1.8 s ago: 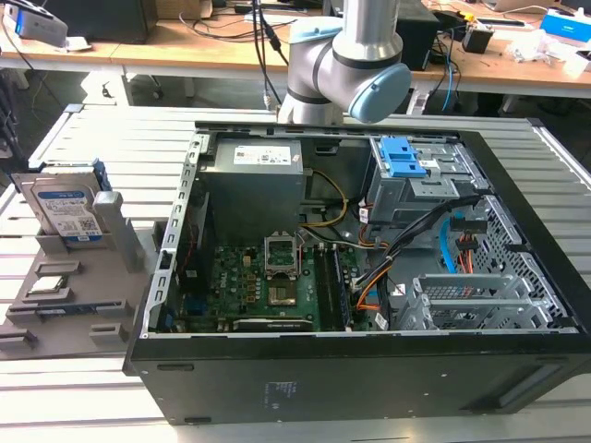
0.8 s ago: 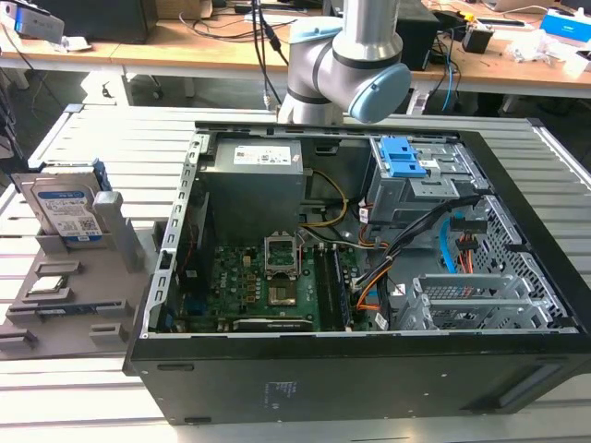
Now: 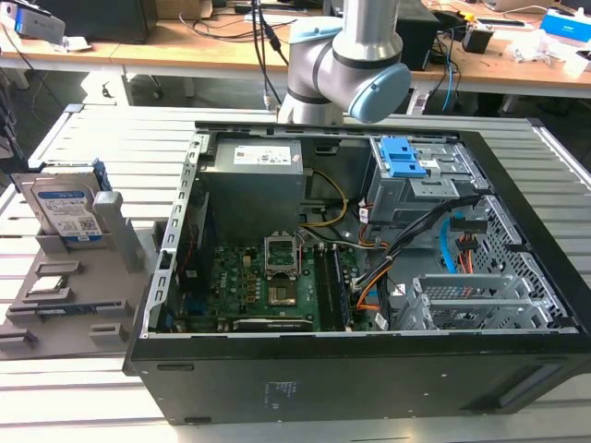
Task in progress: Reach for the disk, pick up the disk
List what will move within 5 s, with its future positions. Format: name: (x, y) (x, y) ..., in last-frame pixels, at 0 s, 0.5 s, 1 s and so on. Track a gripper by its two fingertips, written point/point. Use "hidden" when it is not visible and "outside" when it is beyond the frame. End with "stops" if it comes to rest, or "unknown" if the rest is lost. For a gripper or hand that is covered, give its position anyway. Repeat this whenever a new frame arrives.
gripper: (14, 166)/(14, 167) (15, 166)/(14, 166) (15, 166)/(15, 166) (15, 165)/(15, 165) (15, 165)/(15, 165) (16, 164)/(15, 165) (16, 164)/(16, 165) (18, 162)/(13, 167) (28, 152)/(1, 175) (29, 149)/outside (36, 140)/(7, 165)

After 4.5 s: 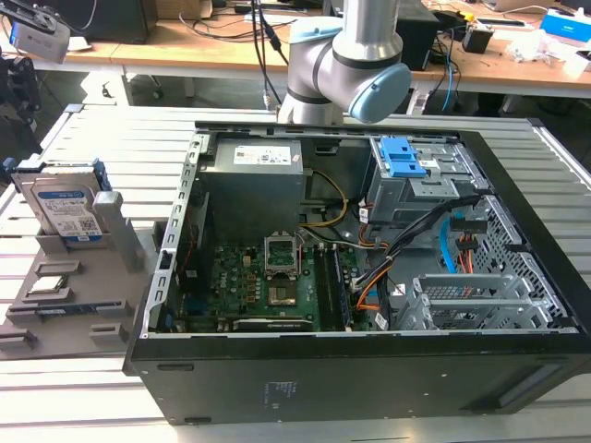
gripper: (29, 149)/outside (36, 140)/(7, 165) (39, 141)/(12, 166) (41, 148)/(17, 173) (40, 151)/(17, 176) (45, 155)/(24, 180) (49, 163)/(28, 187) (53, 170)/(33, 194) (54, 172)/(34, 196) (52, 177)/(38, 194) (51, 179)/(39, 193)

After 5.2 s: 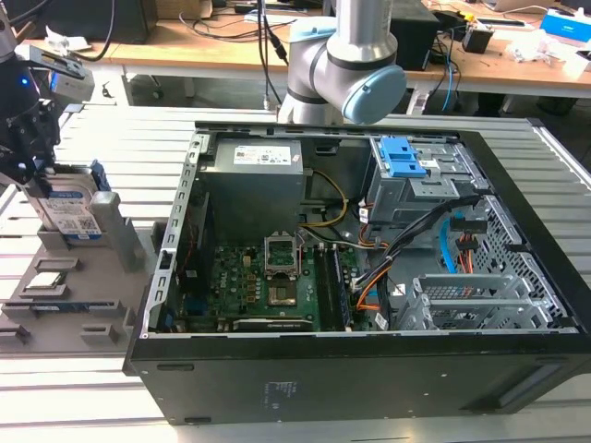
gripper: (51, 179)/(39, 193) (51, 179)/(40, 193) (51, 179)/(40, 193) (51, 180)/(40, 193) (51, 180)/(40, 193) (49, 176)/(38, 190) (48, 173)/(36, 187) (46, 170)/(34, 183) (44, 166)/(32, 180) (42, 161)/(30, 175) (41, 159)/(29, 173)

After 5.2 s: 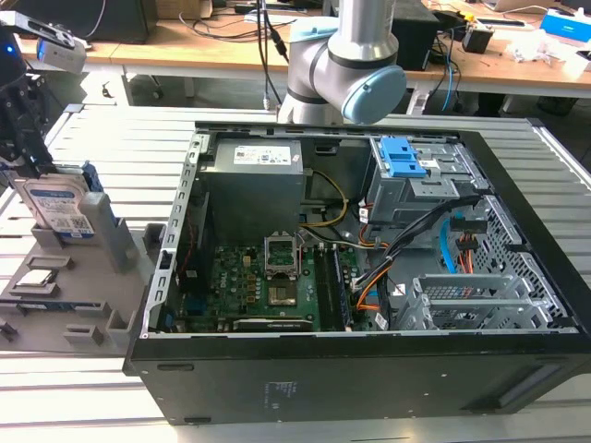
gripper: (40, 159)/(28, 173) (42, 157)/(26, 174) (42, 160)/(28, 177) (45, 166)/(32, 183) (46, 171)/(33, 188) (47, 174)/(34, 191) (47, 176)/(34, 194) stops

